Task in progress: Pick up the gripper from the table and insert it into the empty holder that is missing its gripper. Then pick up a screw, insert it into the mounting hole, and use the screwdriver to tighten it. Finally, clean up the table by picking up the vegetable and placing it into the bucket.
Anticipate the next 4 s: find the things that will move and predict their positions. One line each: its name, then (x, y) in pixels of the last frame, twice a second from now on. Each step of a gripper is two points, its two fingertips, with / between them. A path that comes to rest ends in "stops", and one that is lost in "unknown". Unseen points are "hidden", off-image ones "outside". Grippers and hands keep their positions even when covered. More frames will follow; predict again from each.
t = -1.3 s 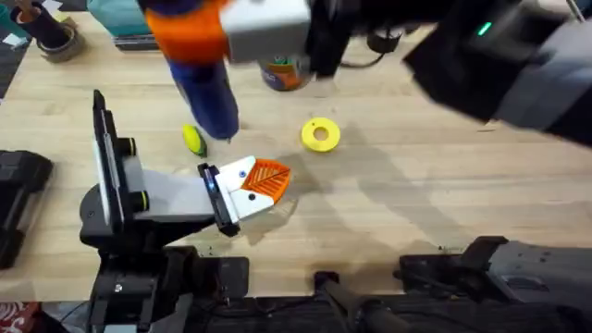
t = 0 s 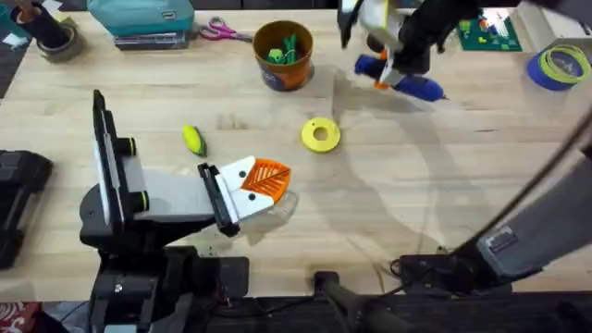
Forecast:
blue electric screwdriver: (400, 79) (398, 85) (397, 92) stops
yellow and green toy corn: (194, 141) (194, 141) (194, 141) (194, 141) (194, 141) (194, 141) (191, 142) (201, 105) (221, 43)
left gripper: (290, 168)/(290, 171) (279, 152)/(295, 175) (268, 135)/(299, 179) (233, 142)/(270, 163) (197, 149)/(241, 147) (162, 155)/(212, 130) (175, 152)/(207, 135) (192, 112)/(216, 99) (211, 47)/(233, 36)
right gripper: (378, 88)/(385, 56) (379, 68)/(388, 33) (380, 47)/(391, 11) (392, 75)/(420, 43) (404, 103)/(449, 76) (416, 131)/(477, 108) stops

